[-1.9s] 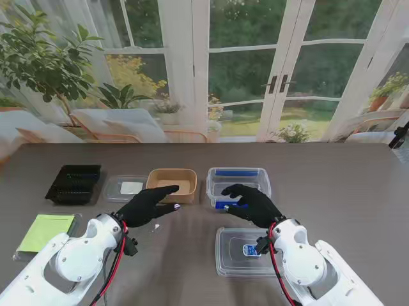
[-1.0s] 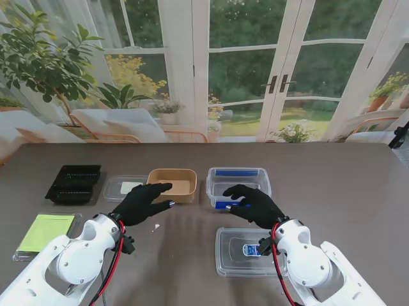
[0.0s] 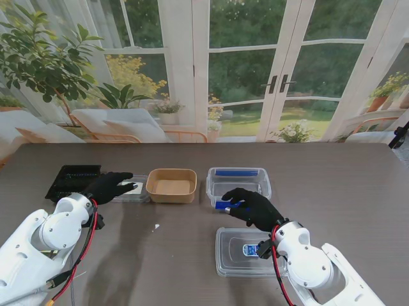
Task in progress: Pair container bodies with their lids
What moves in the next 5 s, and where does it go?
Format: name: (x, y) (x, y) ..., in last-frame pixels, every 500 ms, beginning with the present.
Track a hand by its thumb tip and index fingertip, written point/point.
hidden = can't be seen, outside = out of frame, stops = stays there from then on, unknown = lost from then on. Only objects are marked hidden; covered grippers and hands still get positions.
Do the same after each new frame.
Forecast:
small clear lid with white label: (127, 189) (127, 189) (127, 189) (126, 190) (125, 197) (127, 209) (137, 218) (147, 221) (157, 221) (166, 221) (164, 221)
left hand: (137, 185)/(132, 175) (139, 190)/(135, 181) (140, 196)/(135, 188) (140, 202)/(135, 194) (137, 213)/(134, 204) (138, 229)/(135, 218) (146, 240)/(144, 229) (156, 241)/(154, 229) (165, 237)/(164, 225) (174, 233)/(173, 221) (152, 219)/(151, 208)
right hand: (226, 210)/(222, 199) (227, 209)/(223, 199) (227, 209)/(223, 199) (227, 209)/(223, 200) (227, 209)/(223, 200) (226, 209)/(223, 201) (226, 210)/(222, 202) (225, 211)/(222, 203) (224, 212)/(221, 204) (224, 212)/(221, 205) (215, 218)/(214, 211)

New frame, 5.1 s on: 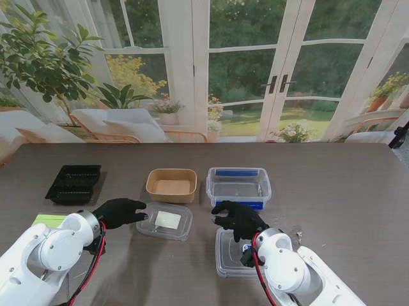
left hand: (147, 216)/(146, 205) (136, 215)/(134, 208) (135, 213)/(134, 209) (134, 212)/(133, 211) (139, 216)/(136, 214) (143, 214)/(139, 214) (147, 217)/(141, 216) (148, 219)/(142, 218) (147, 222)/(141, 221) (145, 220)/(140, 220) (144, 219)/(139, 218)
right hand: (213, 219)/(212, 212) (200, 222)/(199, 216) (194, 222)/(193, 217) (192, 223)/(192, 218) (191, 228)/(192, 221) (190, 228)/(191, 222) (186, 227)/(189, 222) (185, 227)/(188, 223) (186, 227)/(189, 223) (185, 226)/(188, 222) (185, 221)/(188, 218)

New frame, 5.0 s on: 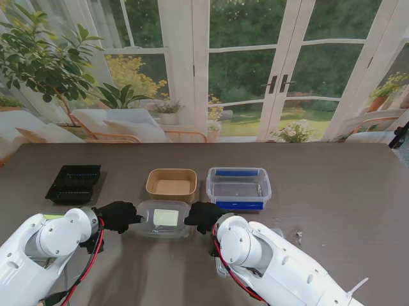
small clear lid with white label: (162, 219) (163, 215) (162, 211) (162, 208) (163, 208) (165, 211) (167, 213) (166, 211) (165, 209) (164, 207) (165, 204)
left hand: (144, 219)/(139, 218) (144, 215)/(139, 214) (142, 212)/(137, 212) (142, 209)/(137, 208) (142, 209)/(138, 208) (144, 213)/(139, 212) (145, 217)/(140, 216) (145, 211)/(140, 211) (145, 209)/(139, 209) (144, 207)/(139, 207) (145, 203)/(140, 202)
right hand: (185, 221)/(188, 218) (184, 218)/(187, 215) (183, 212)/(187, 210) (183, 209)/(187, 206) (184, 207)/(187, 205) (186, 210)/(190, 207) (188, 212)/(192, 209) (186, 210)/(190, 207) (186, 207)/(190, 204) (185, 204)/(189, 202) (183, 201)/(187, 198)

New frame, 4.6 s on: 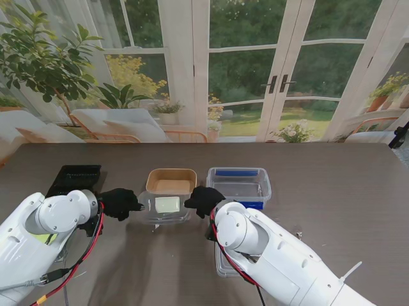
small clear lid with white label: (164, 207) (166, 204) (167, 201) (168, 198) (167, 197) (168, 196) (168, 194) (168, 192) (168, 191) stops
left hand: (144, 207)/(139, 207) (145, 202)/(140, 201) (146, 197)/(141, 195) (146, 193)/(142, 191) (145, 192)/(141, 191) (144, 192)/(141, 190) (145, 191)/(141, 189) (145, 189)/(141, 188) stops
right hand: (185, 204)/(189, 201) (183, 200)/(187, 197) (181, 196)/(185, 194) (179, 192)/(183, 190) (176, 190)/(180, 187) (174, 187)/(178, 185) (174, 185)/(178, 183) (174, 184)/(178, 181) (174, 181)/(178, 179) (174, 179)/(177, 177) (174, 177)/(177, 175)

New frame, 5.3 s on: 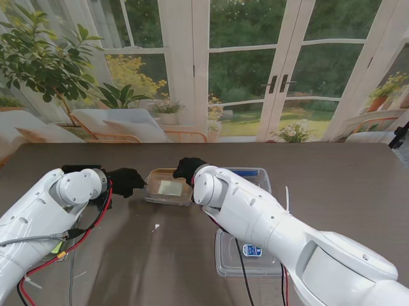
right hand: (173, 175)/(177, 173) (178, 171)/(181, 170) (188, 178)/(192, 176) (189, 184)/(192, 181) (186, 185)/(190, 182) (185, 184)/(189, 182) (185, 184)/(189, 181) (184, 178)/(188, 177) stops

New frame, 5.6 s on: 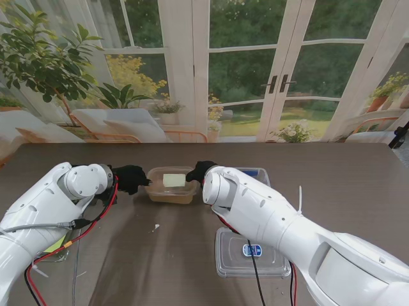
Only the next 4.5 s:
left hand: (151, 182)/(146, 182) (151, 183)/(146, 182) (150, 183)/(146, 182) (149, 181)/(144, 180) (147, 178)/(143, 176) (149, 176)/(146, 174) stops
right hand: (186, 178)/(190, 176) (188, 177)/(192, 175) (188, 172)/(192, 170) (184, 175)/(188, 174) (183, 178)/(188, 176) (185, 179)/(189, 177) (186, 180)/(190, 178) (187, 182)/(191, 179) (188, 182)/(192, 180) (190, 186)/(193, 184)

